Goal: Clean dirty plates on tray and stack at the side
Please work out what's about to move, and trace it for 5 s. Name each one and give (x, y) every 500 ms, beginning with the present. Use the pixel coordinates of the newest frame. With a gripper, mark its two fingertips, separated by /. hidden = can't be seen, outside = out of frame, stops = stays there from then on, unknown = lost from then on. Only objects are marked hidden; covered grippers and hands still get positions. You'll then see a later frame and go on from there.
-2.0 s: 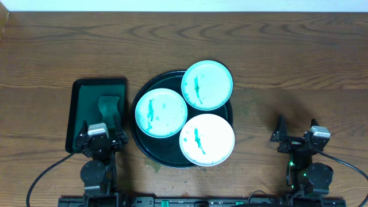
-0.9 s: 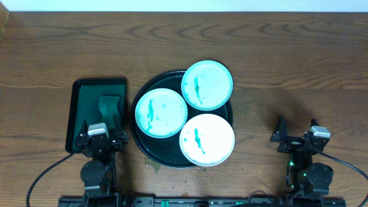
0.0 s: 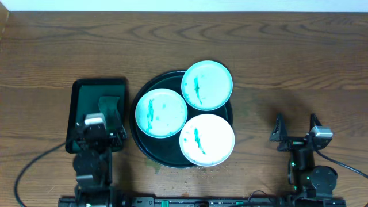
green sponge: (109, 113) (109, 113) (109, 113) (109, 113) (109, 113) (109, 113) (109, 113) (109, 113) (109, 113) (108, 112) (113, 101)
robot's left gripper: (85, 113)/(114, 110) (84, 90)/(114, 89) (89, 84)/(118, 84) (86, 88)/(114, 84) (71, 99)/(99, 91) (76, 102)/(102, 94) (78, 107)/(104, 99) (89, 113)/(109, 107) (105, 117)/(116, 113) (109, 115)/(111, 114) (109, 97)/(111, 96)
robot's right gripper: (279, 112)/(311, 114) (278, 91)/(309, 92) (260, 71)/(283, 75) (199, 83)/(210, 84) (186, 104)/(191, 104) (186, 110)/(190, 110) (185, 109)/(185, 109) stops

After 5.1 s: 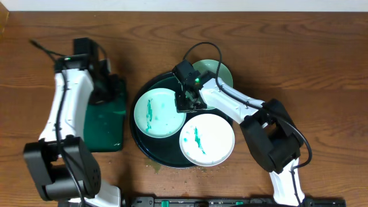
mint green plate: (160, 113) (160, 113) (160, 113) (158, 110) (158, 111) (158, 116) (158, 116) (158, 116) (157, 115) (160, 106) (160, 87)
green sponge: (114, 98) (144, 110) (161, 113) (157, 103) (150, 102) (147, 114) (143, 111) (150, 108) (114, 90) (92, 86) (89, 86)
robot's left gripper: (117, 97)/(119, 96) (145, 112)/(146, 112) (166, 114)/(167, 113) (149, 96)/(151, 96) (145, 99)/(146, 99) (154, 122)/(155, 122) (143, 116)/(144, 115) (161, 113)/(163, 113) (108, 83)/(110, 82) (84, 87)/(86, 86) (83, 88)/(85, 87)
robot's right gripper: (184, 108)/(184, 108) (183, 108)/(183, 108) (183, 108)/(183, 108) (183, 108)/(183, 108) (182, 107)/(182, 107) (183, 110)/(183, 110) (182, 111)/(182, 111) (182, 111)/(182, 111) (180, 109)/(180, 109) (182, 91)/(182, 91) (179, 80)/(179, 80)

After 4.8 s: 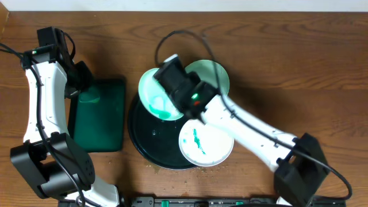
mint green plate: (164, 94) (157, 82) (165, 85) (175, 73) (270, 68) (265, 99) (263, 103) (261, 107) stops
white plate: (206, 140) (206, 140) (206, 140) (206, 140) (206, 140) (206, 140) (206, 140) (206, 140) (205, 140) (174, 126) (165, 127)
green sponge: (89, 86) (89, 86) (89, 86) (89, 86) (89, 86) (89, 86) (89, 86) (89, 86) (89, 86) (89, 86) (100, 88)
robot's left gripper: (83, 88)/(85, 87) (83, 88)/(85, 87) (83, 88)/(85, 87) (83, 88)/(85, 87) (83, 88)/(85, 87) (83, 88)/(85, 87) (83, 88)/(85, 87) (83, 88)/(85, 87) (83, 88)/(85, 87) (83, 88)/(85, 87) (92, 89)/(94, 88)
robot's right gripper: (184, 82)/(184, 82) (175, 75)/(175, 75) (176, 85)/(176, 85) (207, 62)/(207, 62) (299, 76)/(299, 76) (290, 106)/(290, 106) (275, 108)/(284, 112) (230, 118)/(243, 119) (228, 136)/(231, 135) (196, 118)/(196, 118) (189, 121)/(189, 121)

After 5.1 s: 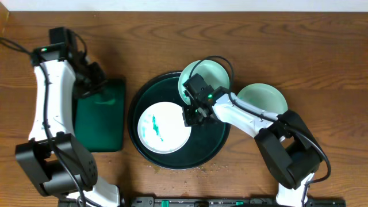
white plate: (164, 128) (164, 127) (164, 127) (164, 126) (164, 126) (164, 126) (164, 125) (165, 128) (165, 128) (166, 127) (167, 112)
green sponge: (103, 89) (123, 99) (139, 111) (155, 122) (159, 120) (163, 118) (158, 109) (154, 119) (158, 112) (121, 93) (93, 92)
robot's left gripper: (101, 88)/(103, 87) (147, 113)/(149, 112) (157, 127)/(159, 126) (153, 123)/(154, 123) (158, 127)/(160, 127) (162, 116)/(164, 116) (152, 107)/(154, 107) (159, 122)/(160, 122) (156, 114)/(158, 114) (113, 89)/(114, 89) (86, 92)/(88, 91)
robot's right gripper: (188, 121)/(188, 121) (188, 121)/(188, 121) (188, 121)/(188, 121) (188, 121)/(188, 121) (188, 121)/(188, 121) (188, 121)/(188, 121) (188, 121)/(188, 121) (188, 121)/(188, 121) (188, 121)/(188, 121) (189, 121)/(189, 121) (192, 100)/(192, 100)

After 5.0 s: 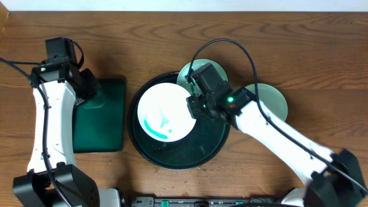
white plate: (167, 112) (167, 97) (166, 94) (191, 109) (247, 99) (266, 103) (262, 106) stops
mint green plate: (202, 84) (202, 84) (202, 84) (202, 84) (202, 84) (202, 84) (202, 84) (199, 85) (194, 86) (179, 101) (174, 112)
green sponge: (93, 92) (93, 92) (93, 92) (93, 92) (93, 92) (93, 92) (93, 92) (93, 92) (93, 92) (95, 93) (124, 97)
robot's left gripper: (86, 92)/(88, 91) (86, 92)/(87, 91) (86, 92)/(87, 91) (86, 92)/(87, 91) (86, 93)/(88, 91) (86, 92)/(88, 91) (86, 93)/(88, 91) (86, 93)/(88, 91) (86, 93)/(88, 91) (88, 93)/(90, 92) (121, 96)/(122, 95)
robot's right gripper: (192, 100)/(192, 100) (188, 89)/(188, 89) (190, 83)/(190, 83) (192, 92)/(192, 92) (287, 90)/(287, 90) (291, 111)/(292, 112) (272, 85)/(280, 88) (221, 73)/(230, 74) (215, 82)/(215, 82) (201, 93)/(201, 93) (197, 107)/(197, 107)

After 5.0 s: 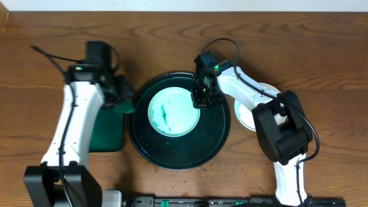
mint green plate: (174, 112) (174, 112) (173, 111) (173, 110) (173, 111) (173, 111) (173, 110) (174, 109) (180, 95) (180, 85) (173, 94)
green sponge: (124, 97) (159, 106) (166, 109) (165, 101) (168, 111) (166, 114) (160, 108) (137, 89) (103, 83) (99, 84) (99, 85)
robot's left gripper: (121, 96)/(122, 95) (158, 104)/(159, 104) (173, 111)/(175, 111) (156, 96)/(158, 96) (175, 109)/(177, 109) (155, 100)/(157, 99) (180, 113)/(181, 113) (136, 88)/(138, 87) (97, 83)/(99, 82) (94, 84)/(96, 83) (94, 84)/(96, 83)
robot's right gripper: (197, 107)/(197, 107) (197, 107)/(197, 107) (197, 107)/(197, 107) (196, 107)/(196, 107) (196, 107)/(196, 107) (196, 107)/(196, 107) (196, 107)/(196, 107) (196, 107)/(196, 107) (205, 83)/(205, 83) (199, 78)/(199, 78) (197, 80)/(197, 80)

